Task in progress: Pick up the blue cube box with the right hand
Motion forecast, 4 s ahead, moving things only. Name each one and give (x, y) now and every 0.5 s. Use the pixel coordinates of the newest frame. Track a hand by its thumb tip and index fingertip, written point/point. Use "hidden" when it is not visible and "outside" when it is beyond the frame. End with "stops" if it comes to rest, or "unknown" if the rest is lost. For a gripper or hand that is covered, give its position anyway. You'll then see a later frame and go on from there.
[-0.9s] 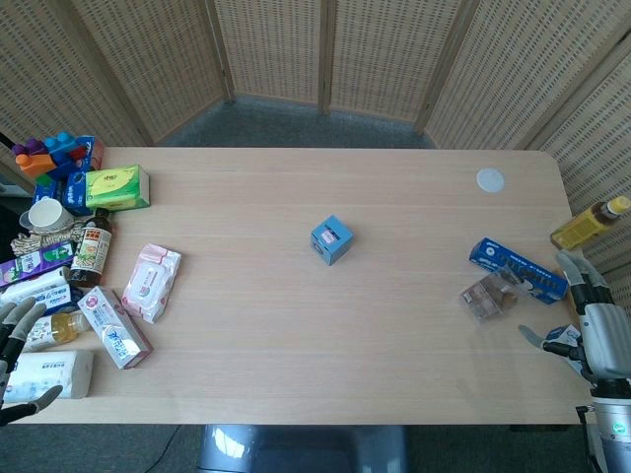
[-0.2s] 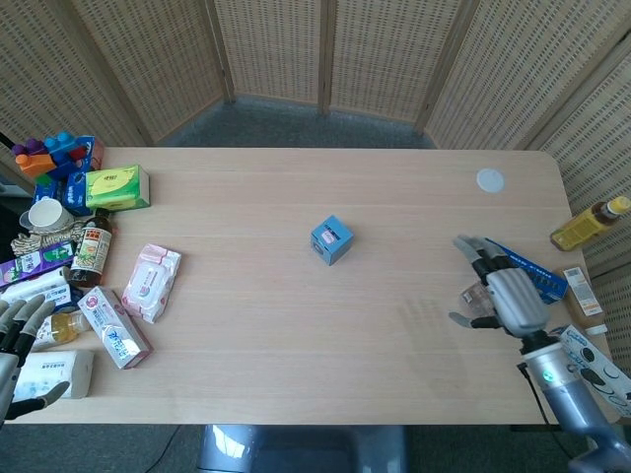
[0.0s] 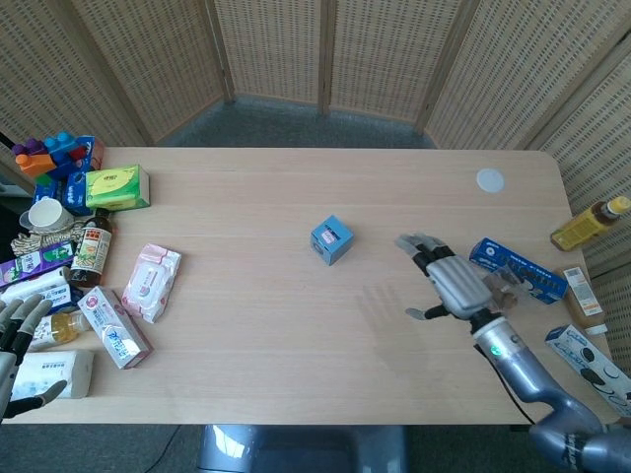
blue cube box: (331, 239) (331, 239) (331, 239) (331, 239) (331, 239) (328, 235) (327, 229) (322, 214) (317, 198)
right robot hand: (406, 311)/(395, 241) (370, 278)/(351, 215) (349, 265)/(332, 208) (339, 262)/(328, 205) (331, 257)/(329, 203) (324, 253)/(324, 202) (322, 246)/(322, 203) (316, 234)/(316, 192) (309, 223)/(310, 173)

